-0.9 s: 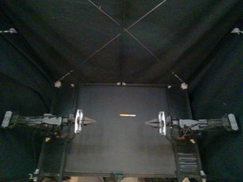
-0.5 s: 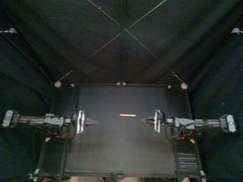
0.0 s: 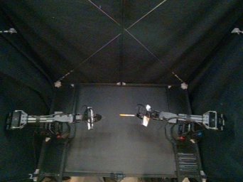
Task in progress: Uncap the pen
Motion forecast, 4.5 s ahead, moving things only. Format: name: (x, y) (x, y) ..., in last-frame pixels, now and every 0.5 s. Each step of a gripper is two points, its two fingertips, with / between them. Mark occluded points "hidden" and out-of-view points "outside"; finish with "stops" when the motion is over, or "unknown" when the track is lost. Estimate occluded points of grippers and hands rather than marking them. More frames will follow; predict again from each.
white pen with orange cap: (128, 115) (128, 115) (128, 115) (128, 115) (126, 116) (121, 120) (119, 121) stops
robot's left gripper: (103, 116)/(103, 119) (109, 113)/(109, 121) (112, 113)/(112, 121) (114, 112)/(114, 120) (114, 112)/(114, 120) (114, 113)/(114, 122) (113, 116)/(113, 124) (112, 116)/(112, 124) (112, 118)/(112, 122) (110, 118)/(110, 123)
robot's right gripper: (138, 118)/(138, 118) (136, 119)/(137, 115) (136, 120)/(137, 115) (136, 121)/(137, 116) (136, 121)/(137, 119) (129, 124)/(129, 122) (128, 124)/(128, 123) (127, 124)/(127, 123) (127, 124)/(127, 123) (129, 124)/(129, 122)

